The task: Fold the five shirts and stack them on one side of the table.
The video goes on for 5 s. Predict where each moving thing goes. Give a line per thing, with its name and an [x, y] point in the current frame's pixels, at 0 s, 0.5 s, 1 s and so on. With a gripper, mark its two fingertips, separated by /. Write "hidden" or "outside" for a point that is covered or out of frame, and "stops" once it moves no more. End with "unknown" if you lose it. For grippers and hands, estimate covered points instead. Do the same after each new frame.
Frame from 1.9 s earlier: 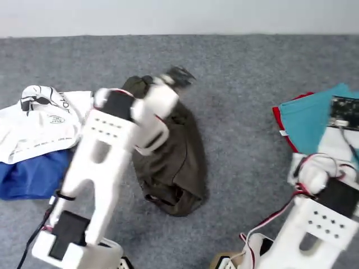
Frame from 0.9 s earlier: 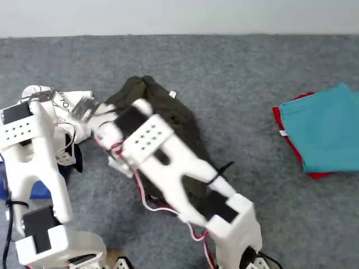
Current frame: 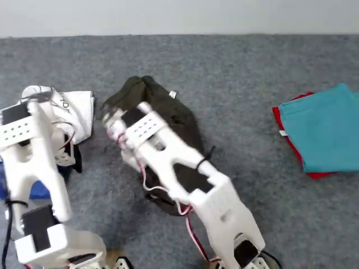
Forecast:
dark olive printed T-shirt: [159, 142] [159, 142] [159, 142] [159, 142] [159, 142] [161, 141] [166, 138] [195, 143] [217, 147] stops
right gripper: [140, 168]/[149, 159] [146, 158]/[156, 149] [150, 151]/[160, 143] [146, 157]/[155, 149] [141, 162]/[148, 157] [150, 151]/[153, 149] [169, 124]/[172, 121] [209, 128]/[213, 127] [238, 127]/[246, 126] [236, 115]/[250, 113] [230, 115]/[243, 113]

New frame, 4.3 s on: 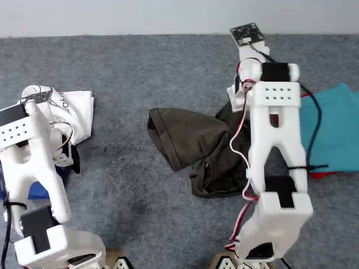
dark olive printed T-shirt: [218, 147] [218, 147] [218, 147] [218, 147] [218, 147] [218, 147] [218, 147] [218, 138] [221, 141] [222, 151] [219, 156]
left gripper: [62, 175]/[79, 173] [62, 177]/[79, 175] [63, 178]/[80, 176] [82, 180]/[99, 181] [92, 180]/[109, 182] [93, 180]/[110, 182] [93, 180]/[110, 182] [93, 180]/[110, 182] [93, 180]/[110, 182] [104, 178]/[120, 181] [122, 175]/[136, 180]
right gripper: [239, 115]/[253, 113] [233, 115]/[246, 113] [226, 115]/[238, 113] [235, 92]/[250, 90] [236, 100]/[252, 98] [234, 113]/[247, 112] [236, 116]/[242, 115] [245, 104]/[249, 103] [262, 117]/[267, 115] [270, 131]/[275, 129] [270, 135]/[275, 134]

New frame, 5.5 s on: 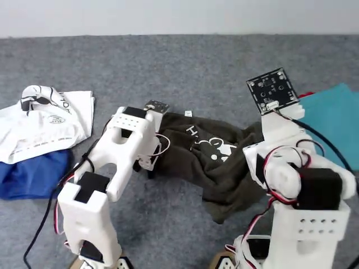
dark olive printed T-shirt: [217, 160] [217, 160] [217, 160] [217, 160] [210, 160] [206, 160] [203, 160] [196, 174] [200, 168] [204, 158] [207, 144]
left gripper: [137, 172]/[150, 179] [146, 169]/[154, 174] [153, 166]/[157, 169] [151, 162]/[155, 164] [126, 140]/[130, 141] [85, 126]/[90, 128] [40, 118]/[47, 120] [27, 119]/[35, 121] [26, 119]/[34, 121] [25, 115]/[33, 117] [14, 110]/[21, 112]
right gripper: [270, 138]/[275, 137] [270, 138]/[275, 137] [270, 138]/[274, 137] [270, 138]/[274, 137] [267, 140]/[271, 139] [297, 144]/[303, 144] [340, 147]/[348, 148] outside outside outside outside

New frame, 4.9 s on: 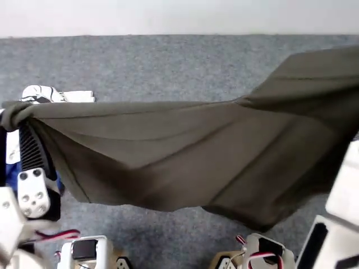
dark olive printed T-shirt: [208, 146] [202, 132] [194, 125] [184, 121] [178, 124] [181, 138] [184, 151] [186, 161] [187, 163] [186, 162] [182, 162]
left gripper: [10, 112]/[18, 113] [37, 100]/[43, 101] [57, 87]/[63, 88] [74, 73]/[79, 74] [85, 81]/[90, 81] [87, 121]/[91, 122] [89, 162]/[93, 162] [90, 195]/[94, 195] [92, 205]/[96, 206] [92, 199]/[100, 201] [76, 197]/[90, 199]
right gripper: outside [342, 4]/[348, 4] [320, 9]/[326, 9] [283, 17]/[289, 16] [260, 41]/[265, 40] [257, 90]/[261, 90] [253, 139]/[258, 139] [251, 177]/[255, 177] [252, 190]/[257, 191] [258, 189]/[267, 190] [253, 179]/[268, 181]

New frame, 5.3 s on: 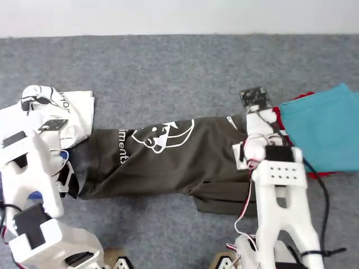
dark olive printed T-shirt: [179, 163] [179, 163] [179, 163] [184, 162] [195, 162] [206, 161] stops
left gripper: [62, 197]/[76, 198] [63, 200]/[77, 200] [64, 203]/[77, 203] [68, 201]/[81, 202] [76, 193]/[90, 194] [84, 184]/[99, 187] [103, 181]/[116, 186] [111, 180]/[125, 186] [111, 180]/[125, 186] [111, 182]/[125, 188] [112, 186]/[125, 192]
right gripper: [243, 170]/[259, 169] [243, 166]/[254, 165] [242, 162]/[250, 161] [247, 159]/[254, 159] [261, 159]/[269, 160] [275, 158]/[285, 162] [271, 179]/[281, 183] [268, 189]/[275, 192] [268, 182]/[272, 184] [265, 165]/[269, 166] [256, 157]/[263, 158]

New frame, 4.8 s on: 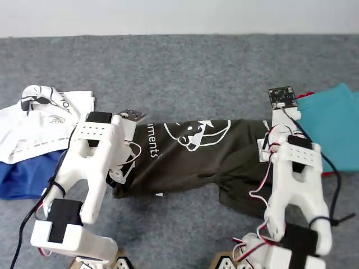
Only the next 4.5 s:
left gripper: [112, 186]/[125, 192] [112, 186]/[125, 192] [112, 186]/[125, 192] [112, 186]/[125, 192] [112, 186]/[125, 192] [112, 186]/[125, 192] [111, 188]/[125, 194] [111, 193]/[124, 199] stops
right gripper: [265, 155]/[269, 156] [258, 162]/[268, 163] [263, 182]/[276, 185] [259, 203]/[271, 206] [263, 197]/[271, 199] [266, 190]/[271, 191] [262, 176]/[267, 177] [261, 162]/[268, 162] [269, 168]/[281, 171] [255, 196]/[269, 197]

